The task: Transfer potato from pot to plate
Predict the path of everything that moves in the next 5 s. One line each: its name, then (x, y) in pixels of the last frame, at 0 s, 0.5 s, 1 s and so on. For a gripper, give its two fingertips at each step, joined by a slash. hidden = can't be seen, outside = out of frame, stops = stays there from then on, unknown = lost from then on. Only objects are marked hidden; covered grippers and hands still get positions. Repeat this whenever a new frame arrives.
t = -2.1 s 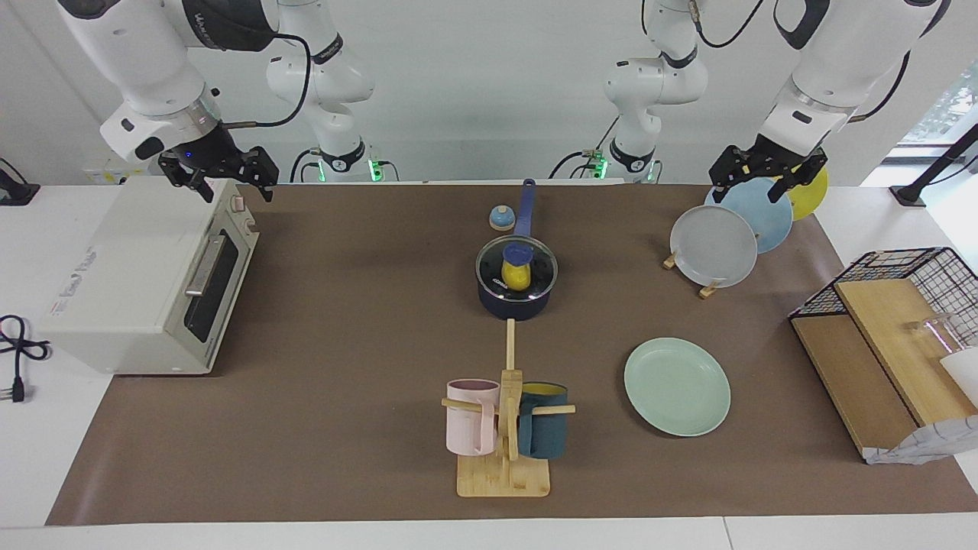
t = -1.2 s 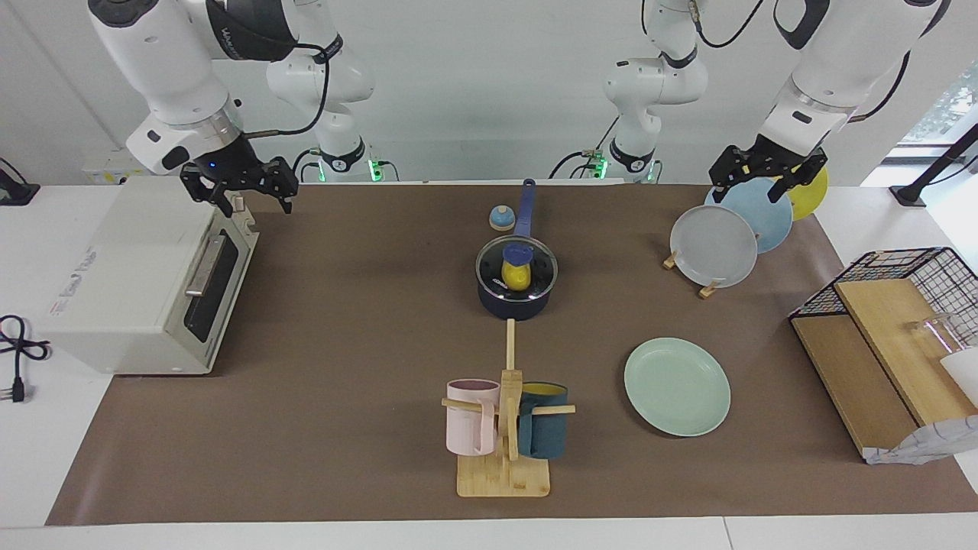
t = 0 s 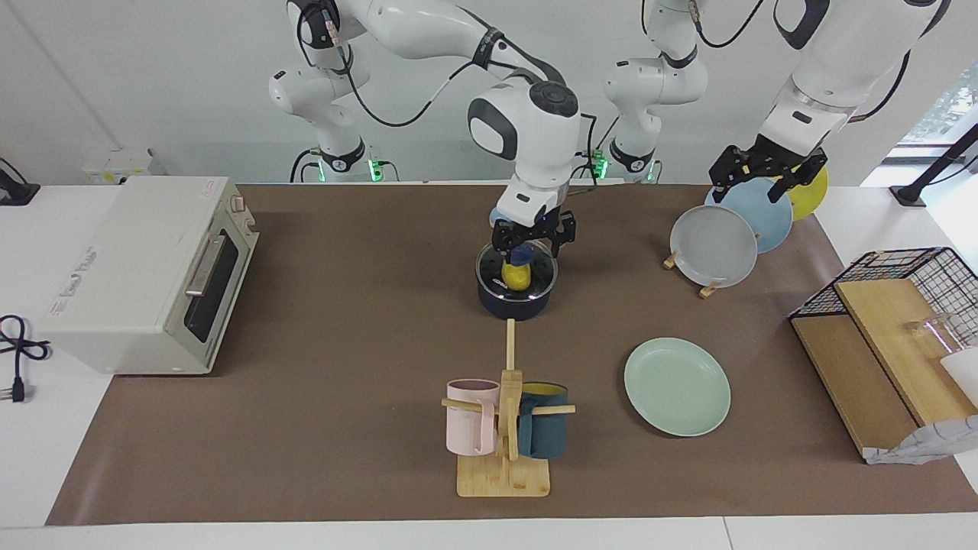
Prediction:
glass lid with blue knob: (516, 267) (516, 267) (516, 267) (516, 267) (497, 272) (419, 296) (339, 318) (328, 322) stops
robot's left gripper: (720, 199)/(771, 198) (720, 199)/(771, 198) (720, 199)/(771, 198) (720, 199)/(771, 198) (720, 199)/(771, 198) (716, 199)/(767, 198) (676, 199)/(726, 199) (529, 233)/(572, 231) (510, 270)/(549, 265) (504, 274)/(542, 268) (498, 276)/(535, 270)
robot's right gripper: (509, 261)/(552, 256) (500, 272)/(540, 267) (500, 265)/(539, 261) (504, 265)/(532, 262) (497, 267)/(526, 263) (386, 296)/(419, 287) (319, 318)/(350, 308) (308, 322)/(337, 313) (296, 315)/(340, 301) (252, 234)/(307, 228) (242, 211)/(298, 208)

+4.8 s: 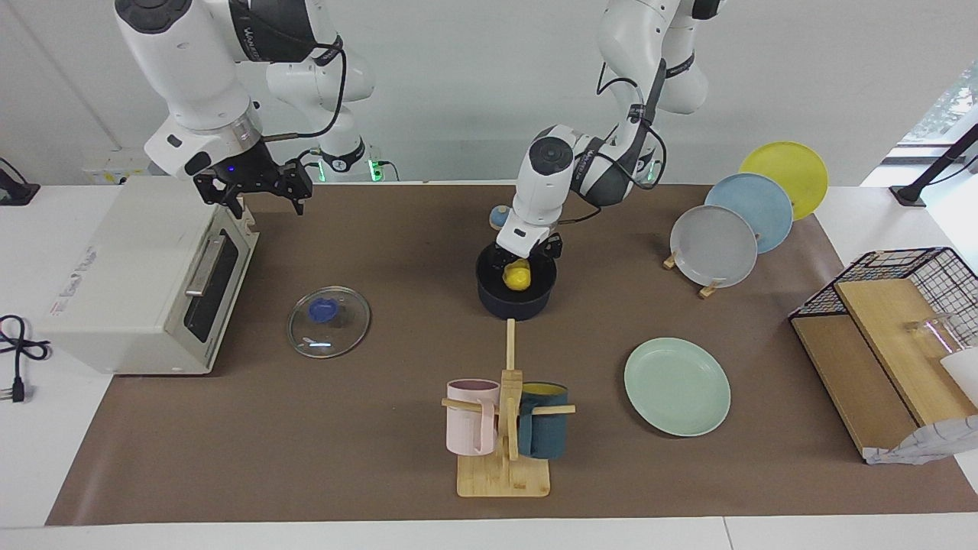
yellow potato: (516, 272) (516, 272) (516, 272) (518, 269) (615, 282) (687, 358) (683, 391) stops
robot's left gripper: (500, 275)/(538, 269) (498, 276)/(535, 270) (503, 277)/(526, 273) (504, 273)/(528, 269) (593, 273)/(620, 265) (685, 357)/(713, 352) (672, 392)/(699, 387) (668, 389)/(708, 383) (738, 308)/(786, 299) (740, 200)/(790, 193) (728, 208)/(777, 202)
robot's right gripper: (242, 215)/(299, 211) (235, 211)/(291, 209) (234, 210)/(289, 209) (230, 213)/(286, 211) (223, 213)/(279, 212) stops

